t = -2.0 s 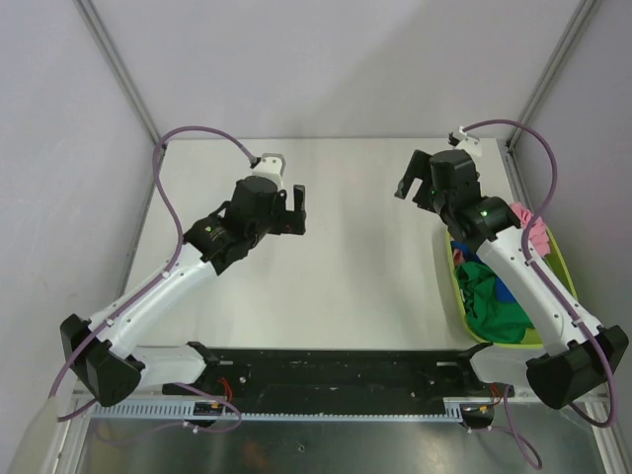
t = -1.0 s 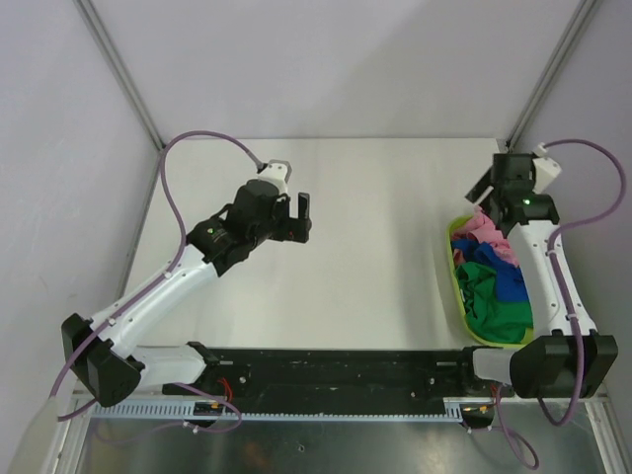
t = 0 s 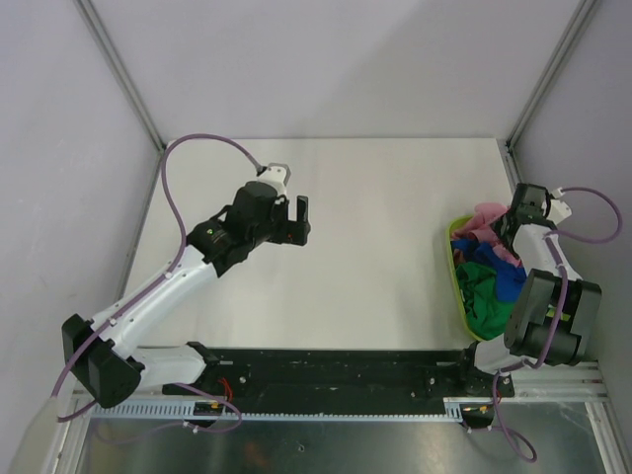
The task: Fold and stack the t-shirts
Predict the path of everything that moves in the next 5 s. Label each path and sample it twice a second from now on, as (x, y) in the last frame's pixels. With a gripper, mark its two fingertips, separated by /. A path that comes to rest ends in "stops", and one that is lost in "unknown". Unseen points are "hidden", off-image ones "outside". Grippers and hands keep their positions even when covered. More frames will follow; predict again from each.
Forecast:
pink t-shirt: (502, 237) (504, 234) (516, 223) (510, 186) (477, 159) (430, 148) (386, 138) (367, 177) (353, 195) (353, 210) (354, 213)
blue t-shirt: (499, 270) (499, 268) (501, 265) (506, 261) (507, 256) (498, 254) (491, 253) stops
robot's left gripper: (274, 221)/(308, 227) (273, 221)/(307, 226) (272, 221)/(307, 226) (271, 220)/(305, 225) (269, 219)/(304, 224) (266, 218)/(301, 222) (261, 214)/(296, 217) (255, 211)/(291, 213) (254, 211)/(290, 212) (259, 214)/(294, 214) (263, 217)/(298, 218)
robot's right gripper: (503, 233)/(515, 248) (524, 226)/(524, 226) (555, 187)/(555, 187) (562, 123)/(562, 123) (507, 48)/(507, 48) (414, 18)/(414, 18) outside (324, 79)/(324, 79) (309, 85)/(318, 87) (383, 176)/(411, 187) (409, 227)/(434, 242)

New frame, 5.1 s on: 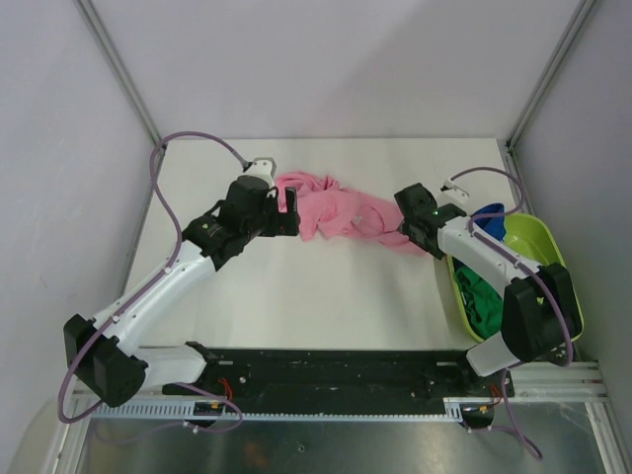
pink t-shirt: (354, 213) (353, 213) (353, 213) (353, 213) (346, 212) (338, 210) stops
robot's left gripper: (263, 218)/(298, 218) (263, 218)/(298, 219) (264, 218)/(298, 219) (264, 218)/(298, 219) (264, 218)/(298, 219) (261, 217)/(296, 218) (257, 221)/(292, 220) (295, 235)/(316, 234) (335, 246)/(354, 247) (369, 223)/(389, 224) (360, 217)/(381, 219)
robot's right gripper: (413, 231)/(437, 247) (429, 235)/(429, 235) (414, 214)/(422, 219) (422, 230)/(440, 241) (428, 240)/(428, 240) (386, 201)/(386, 201) (351, 191)/(381, 196) (365, 205)/(390, 211) (383, 205)/(404, 213) (397, 202)/(417, 211) (404, 202)/(424, 211)

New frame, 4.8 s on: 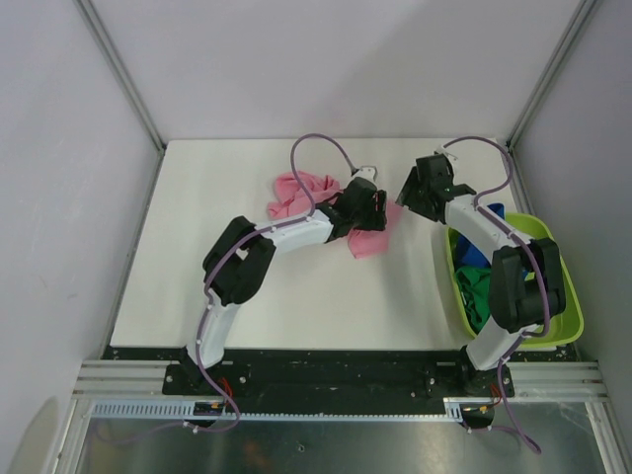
pink t-shirt: (334, 210) (334, 210) (325, 219) (310, 228) (285, 231) (279, 227) (306, 192) (321, 191) (322, 198) (322, 197) (318, 201)
robot's left gripper: (365, 219)/(385, 221) (359, 218)/(378, 220) (359, 226)/(359, 226) (275, 248)/(275, 248) (222, 251)/(222, 251) (216, 240)/(216, 240) (188, 202)/(188, 202) (164, 193)/(164, 193) (176, 194)/(176, 194) (196, 199)/(196, 199) (200, 199)/(200, 199)
robot's right gripper: (402, 202)/(422, 211) (404, 202)/(424, 212) (404, 202)/(424, 211) (375, 203)/(394, 207) (328, 215)/(347, 214) (322, 209)/(322, 209) (369, 144)/(369, 144) (386, 120)/(386, 120) (381, 144)/(381, 144) (349, 138)/(370, 140) (352, 184)/(375, 187)

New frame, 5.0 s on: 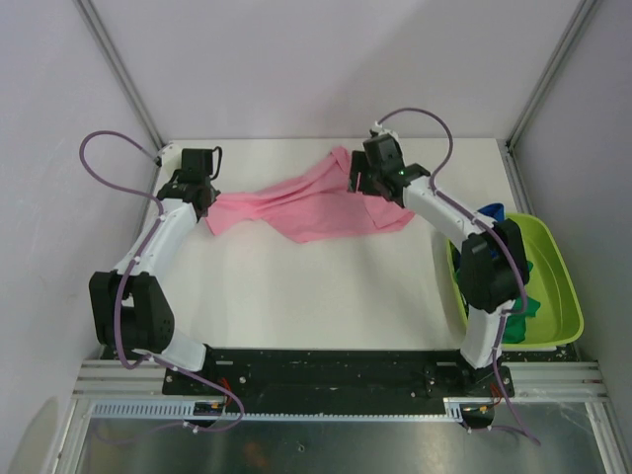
pink t-shirt: (318, 201) (318, 201) (317, 201) (314, 205) (306, 211) (298, 209) (298, 209) (298, 209) (302, 208) (308, 206) (312, 204)
robot's left gripper: (200, 199)/(200, 199) (202, 197)/(202, 197) (203, 197)/(203, 197) (203, 209)/(203, 209) (192, 210)/(192, 210) (203, 209)/(203, 209) (202, 206)/(202, 206) (202, 206)/(202, 206) (198, 206)/(198, 206) stops
robot's right gripper: (352, 185)/(375, 188) (342, 220)/(361, 221) (342, 229)/(360, 230) (355, 233)/(355, 233) (370, 183)/(370, 183) (344, 184)/(360, 183) (347, 198)/(370, 196) (351, 216)/(359, 215) (393, 187)/(393, 187) (407, 180)/(424, 183) (376, 206)/(386, 208)

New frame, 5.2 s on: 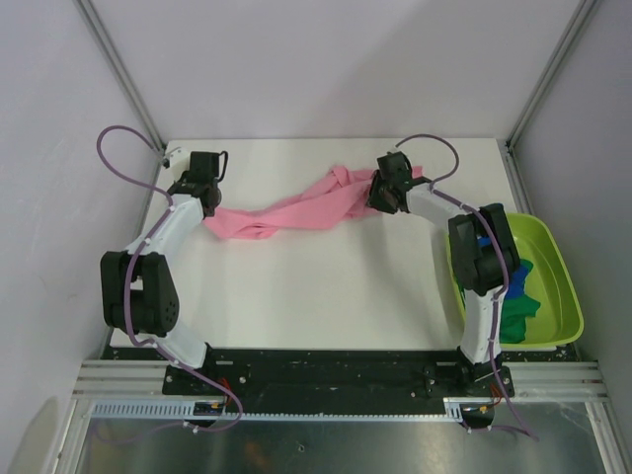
pink t-shirt: (312, 204) (312, 204) (312, 204) (313, 204) (315, 206) (318, 206) (327, 172) (312, 120) (314, 184) (310, 206) (313, 213)
robot's left gripper: (196, 206)/(196, 206) (197, 206)/(197, 206) (198, 206)/(198, 206) (198, 207)/(198, 207) (198, 212)/(198, 212) (200, 208)/(200, 208) (231, 99)/(231, 99) (169, 44)/(169, 44) (206, 245)/(206, 245) (203, 261)/(203, 261) (210, 271)/(210, 271)
robot's right gripper: (368, 204)/(377, 207) (359, 202)/(368, 205) (356, 205)/(363, 207) (365, 205)/(365, 205) (411, 190)/(411, 190) (436, 190)/(436, 190) (419, 116)/(419, 116) (440, 82)/(440, 82) (399, 238)/(399, 238) (408, 255)/(408, 255) (415, 259)/(415, 259)

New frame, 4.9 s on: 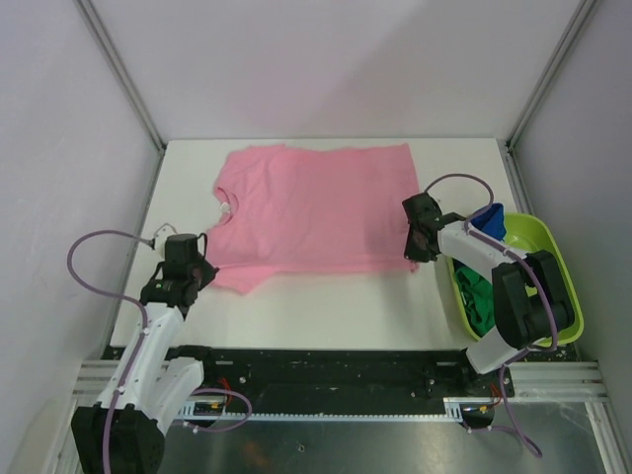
pink t-shirt: (313, 212) (314, 215) (314, 215) (313, 216) (312, 217) (311, 217) (311, 217) (311, 217) (304, 215) stops
robot's left gripper: (208, 270)/(208, 270) (205, 266)/(205, 266) (206, 266)/(206, 266) (215, 271)/(215, 271) (211, 258)/(231, 248) (218, 198)/(227, 194) (213, 188)/(223, 183) (218, 186)/(218, 186) (211, 170)/(214, 169) (194, 181)/(213, 171) (187, 251)/(196, 244)
robot's right gripper: (415, 259)/(415, 259) (407, 250)/(425, 254) (401, 259)/(409, 261) (411, 273)/(414, 274) (426, 269)/(428, 270) (410, 246)/(412, 247) (399, 245)/(402, 246) (396, 248)/(398, 249) (393, 251)/(394, 251) (384, 254)/(389, 254) (329, 277)/(333, 277)

